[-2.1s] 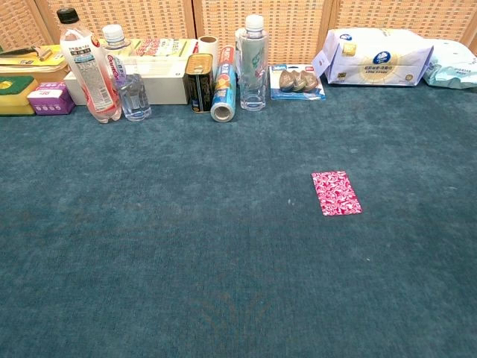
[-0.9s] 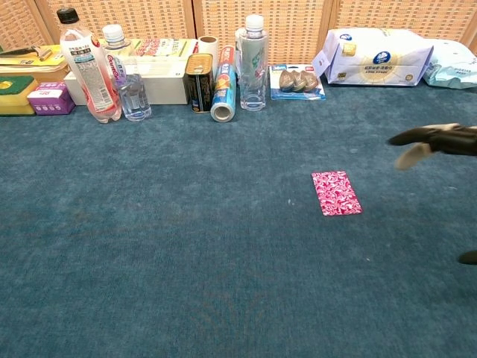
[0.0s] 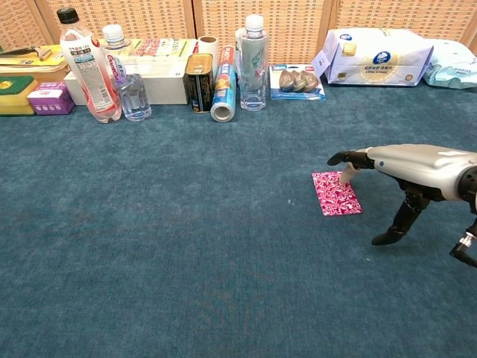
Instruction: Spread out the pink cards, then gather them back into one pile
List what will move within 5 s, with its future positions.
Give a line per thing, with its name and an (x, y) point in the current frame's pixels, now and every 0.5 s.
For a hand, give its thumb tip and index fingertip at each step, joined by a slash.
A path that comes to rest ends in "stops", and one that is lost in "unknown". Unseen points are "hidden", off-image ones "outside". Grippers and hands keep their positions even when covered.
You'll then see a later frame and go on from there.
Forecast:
pink patterned card: (336, 193) (335, 192) (304, 204) (284, 219) (278, 232) stops
pink patterned card: hidden hidden (325, 197) (323, 198) (323, 198) (323, 198) (323, 198) (325, 198) (330, 208) (334, 216) (335, 216)
five-fingered robot hand: (373, 242)/(329, 163) (367, 243)/(326, 166) (341, 260)/(296, 179) (328, 280)/(275, 195) (317, 290)/(257, 196) (336, 261)/(284, 173) (349, 254)/(301, 173) (353, 258)/(307, 179) (366, 273)/(313, 190) (377, 287)/(316, 198) (373, 282)/(310, 193)

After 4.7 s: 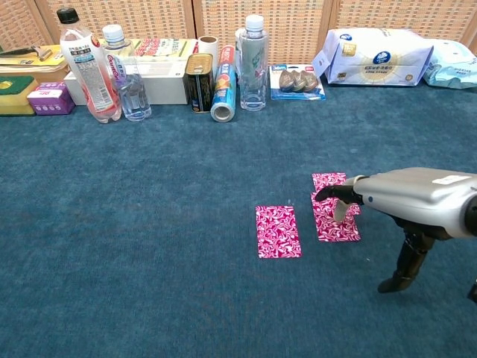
pink patterned card: (335, 216) (335, 216) (335, 216) (349, 222) (368, 225) (386, 224) (392, 222) stops
five-fingered robot hand: (379, 289)/(317, 198) (369, 277)/(305, 189) (364, 280)/(301, 197) (377, 283)/(313, 202) (399, 280)/(334, 200) (423, 271)/(359, 192) (424, 254)/(361, 179) (404, 221)/(351, 155) (376, 205)/(331, 148) (341, 204)/(298, 154) (336, 200)/(286, 158)

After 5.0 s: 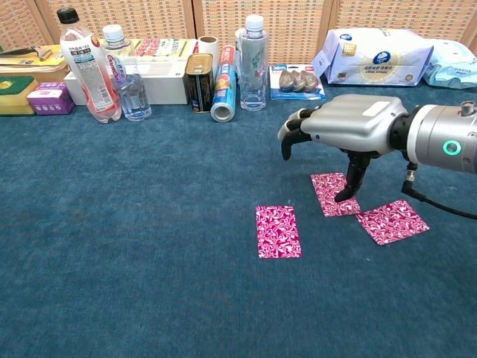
five-fingered robot hand: (336, 200)/(286, 158) (350, 197)/(301, 155) (361, 196)/(313, 154) (361, 204)/(313, 162) (345, 211)/(297, 168) (333, 209)/(289, 167) (335, 206)/(297, 169) (340, 205)/(305, 171) (339, 207)/(307, 176) (339, 207)/(310, 178) (338, 207)/(313, 179)

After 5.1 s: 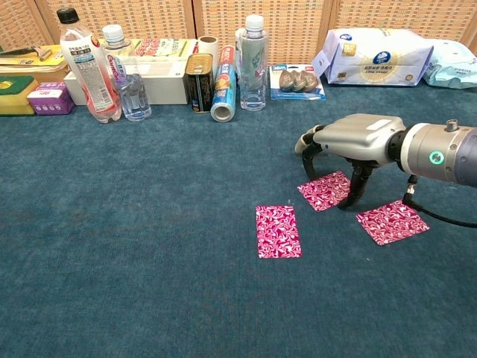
pink patterned card: (329, 191) (329, 190) (330, 192) (333, 190) (343, 183) (369, 177) (398, 188) (403, 203) (400, 214) stops
five-fingered robot hand: (338, 207)/(314, 179) (341, 205)/(315, 178) (343, 207)/(317, 180) (346, 203)/(320, 177) (357, 196)/(330, 169) (384, 191)/(356, 161) (412, 202)/(384, 171) (418, 220)/(389, 188) (417, 232)/(388, 200) (415, 233)/(385, 201) (415, 233)/(384, 202)

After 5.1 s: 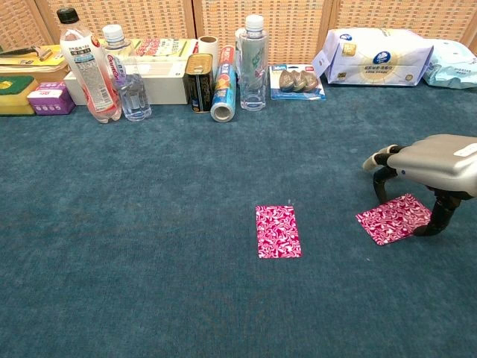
five-fingered robot hand: (414, 233)/(384, 202) (417, 233)/(385, 201) (411, 235)/(377, 204) (414, 228)/(369, 189) (394, 239)/(339, 186) (367, 260)/(312, 204) (336, 260)/(283, 203) (321, 254)/(272, 198) (307, 261)/(257, 205) (304, 257)/(254, 202) (305, 251)/(256, 197)

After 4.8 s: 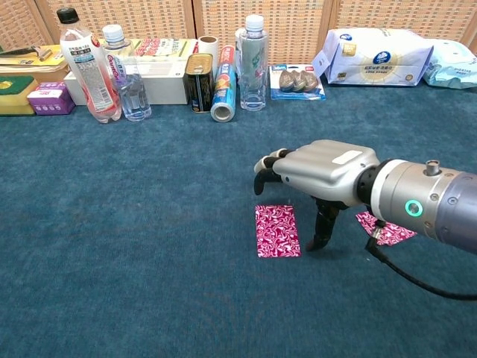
pink patterned card: (277, 231) (277, 231) (273, 226) (273, 221) (274, 219) (275, 220) stops
five-fingered robot hand: (308, 248)/(258, 194) (302, 256)/(253, 201) (282, 255)/(238, 200) (285, 243)/(242, 190) (288, 240)/(249, 196) (288, 241)/(257, 207) (290, 239)/(262, 209) (297, 236)/(269, 204) (297, 240)/(268, 210) (296, 243)/(263, 212) (294, 244)/(260, 212)

